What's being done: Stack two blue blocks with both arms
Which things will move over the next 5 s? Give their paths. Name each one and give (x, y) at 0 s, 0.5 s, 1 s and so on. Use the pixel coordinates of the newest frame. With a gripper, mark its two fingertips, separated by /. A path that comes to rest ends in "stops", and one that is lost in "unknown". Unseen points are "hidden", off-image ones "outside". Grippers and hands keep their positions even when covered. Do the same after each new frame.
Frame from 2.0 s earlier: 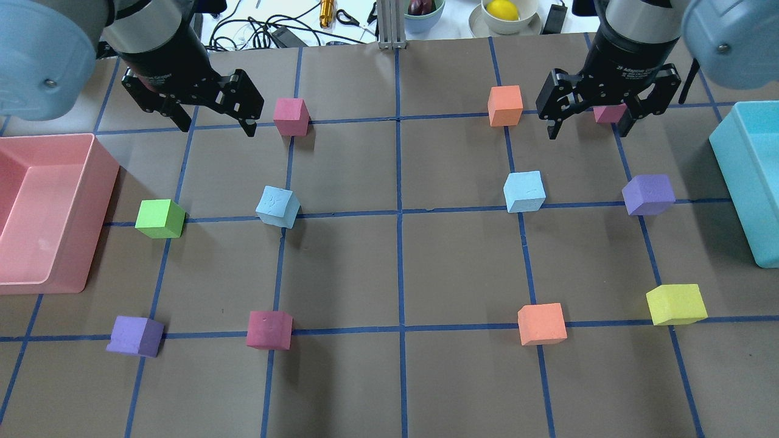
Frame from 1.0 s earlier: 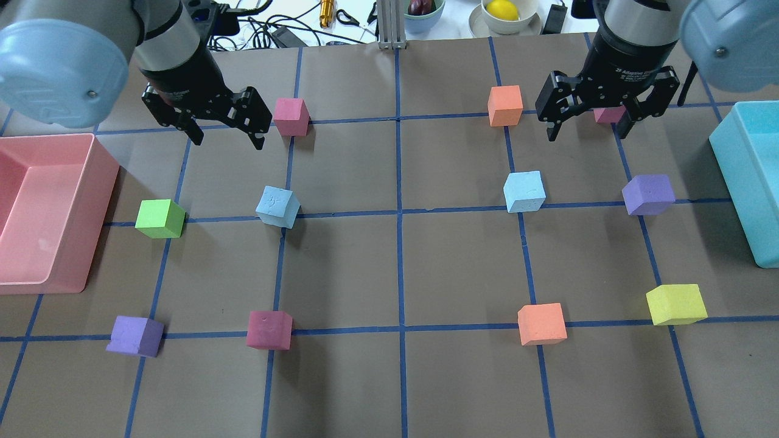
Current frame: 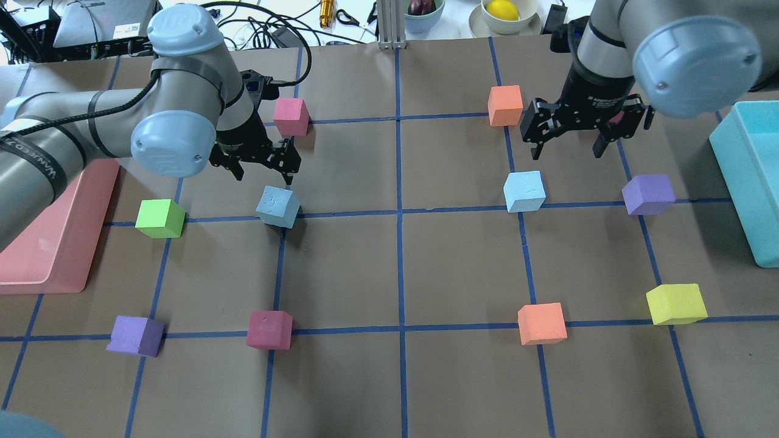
light blue block: (278, 207) (278, 207) (278, 207) (278, 207) (278, 207) (280, 207) (278, 200) (277, 192) (274, 178) (269, 150) (274, 141)
light blue block: (525, 191) (525, 191) (525, 191) (525, 191) (515, 181) (483, 159) (438, 157) (405, 157) stops
robot's left gripper: (247, 185)/(291, 189) (253, 197)/(294, 204) (255, 202)/(295, 209) (258, 205)/(298, 212) (261, 207)/(298, 213) (268, 209)/(294, 213) (268, 203)/(292, 206) (266, 192)/(290, 195) (264, 174)/(288, 177) (259, 152)/(284, 155) (263, 142)/(288, 144)
robot's right gripper: (527, 163)/(579, 162) (515, 181)/(562, 179) (511, 184)/(556, 182) (507, 191)/(550, 188) (513, 187)/(539, 184) (466, 154)/(492, 151) (411, 151)/(436, 150) (395, 159)/(419, 158) (395, 163)/(418, 162) (388, 160)/(425, 160) (390, 139)/(432, 139)

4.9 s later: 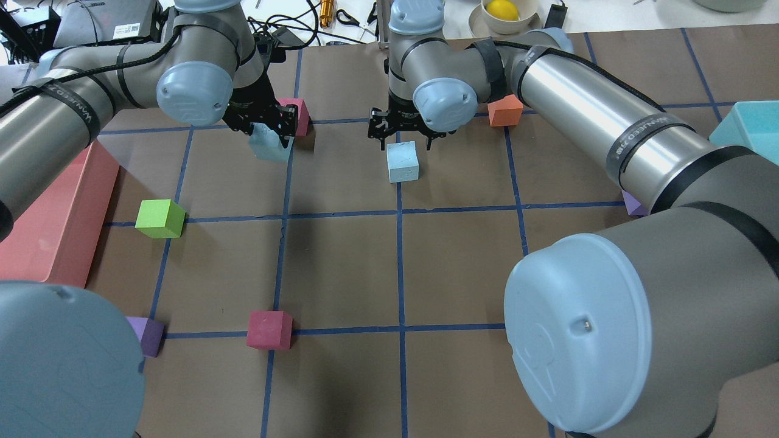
light blue block: (270, 142) (287, 137) (348, 134) (381, 137) (397, 141) (400, 145) stops
robot's left gripper: (260, 143)/(285, 146) (292, 137)/(317, 136) (338, 137)/(364, 134) (374, 138)/(399, 134) (385, 145)/(410, 141) (386, 150)/(411, 145) (389, 152)/(413, 147) (389, 153)/(413, 149) (386, 156)/(414, 150) (378, 147)/(420, 137) (326, 128)/(372, 118)
robot's right gripper: (388, 147)/(429, 147) (425, 117)/(471, 117) (489, 118)/(543, 117) (524, 151)/(584, 150) (537, 149)/(600, 147) (546, 150)/(609, 148) (549, 149)/(614, 149) stops

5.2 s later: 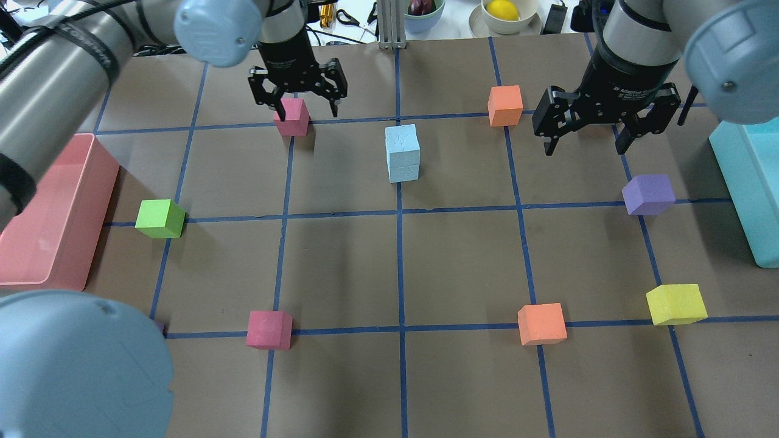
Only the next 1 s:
robot's left gripper: (287, 119)/(334, 115) (210, 95)/(265, 100) (188, 118)/(249, 125)

